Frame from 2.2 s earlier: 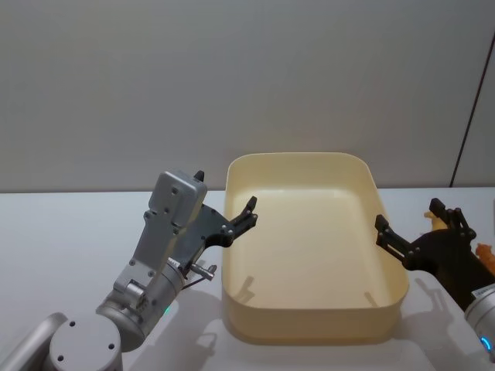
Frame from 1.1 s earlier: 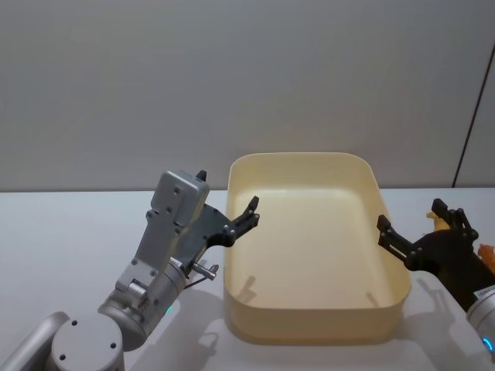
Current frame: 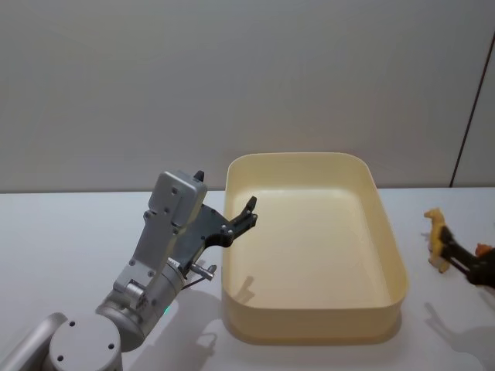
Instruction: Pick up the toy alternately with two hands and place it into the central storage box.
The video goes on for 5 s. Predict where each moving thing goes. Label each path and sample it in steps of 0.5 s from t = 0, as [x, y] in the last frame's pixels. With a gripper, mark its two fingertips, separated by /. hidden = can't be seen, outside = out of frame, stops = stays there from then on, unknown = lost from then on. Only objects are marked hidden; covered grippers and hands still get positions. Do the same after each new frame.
orange toy tiger: [490, 267] [490, 267] [490, 267] [490, 267] [492, 266] [486, 260] [447, 259] [391, 261] [336, 263] [323, 267] [310, 271]
robot's right gripper: [441, 228]/outside outside outside [483, 274]/outside [488, 274]/outside [480, 273]/outside [460, 242]/[474, 236] [412, 212]/[425, 206] [352, 216]/[376, 203] [356, 209]/[398, 189] [426, 196]/[474, 182]

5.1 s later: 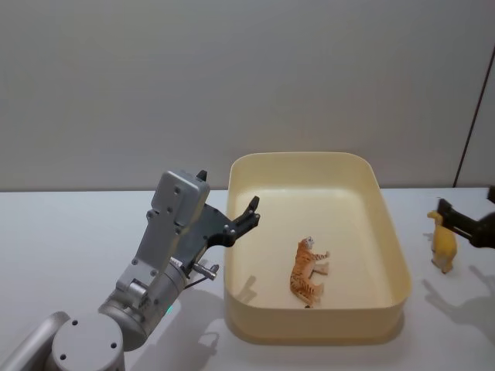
yellow toy animal: [441, 240] [441, 240] [441, 240] [441, 240] [441, 240] [446, 238] [475, 216] [438, 201] [385, 187] [368, 243] [355, 288]
robot's right gripper: [438, 201]/[487, 188] [464, 231]/outside [444, 242]/[492, 232] [424, 245]/[470, 235] [423, 240]/[452, 234] [435, 241]/[451, 237] [467, 223]/[484, 221] [441, 197]/[458, 194] [373, 189]/[391, 184] [334, 192]/[371, 180] [367, 188]/[413, 176]

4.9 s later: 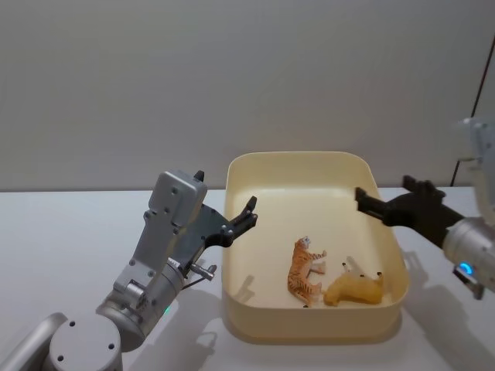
black toy animal: hidden hidden hidden [177, 247] [177, 247] [177, 247] [177, 247] [178, 245] [177, 232] [182, 180] [214, 133]
robot's left gripper: [199, 176]/[248, 200] [196, 177]/[246, 199] [175, 184]/[224, 201] [163, 206]/[211, 221] [150, 228]/[198, 240] [147, 239]/[194, 246] [156, 240]/[193, 244] [167, 241]/[183, 243] [165, 230]/[181, 232] [165, 179]/[181, 181] [200, 127]/[216, 130]
robot's right gripper: [358, 189]/[403, 177] [388, 185]/[435, 175] [397, 184]/[445, 174] stops

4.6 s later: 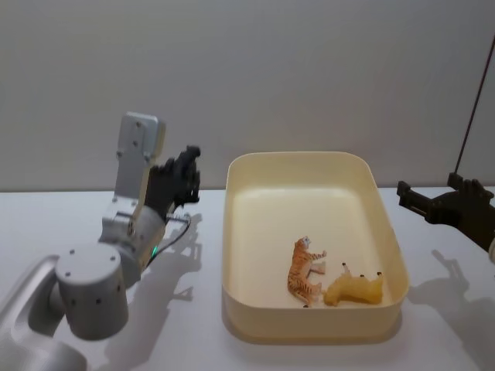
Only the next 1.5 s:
black toy animal: [183, 169] [221, 124] [248, 185] [275, 245]
robot's left gripper: [170, 167]/[186, 169] [208, 121]/[224, 125] [258, 114]/[273, 118] [290, 142]/[315, 152]

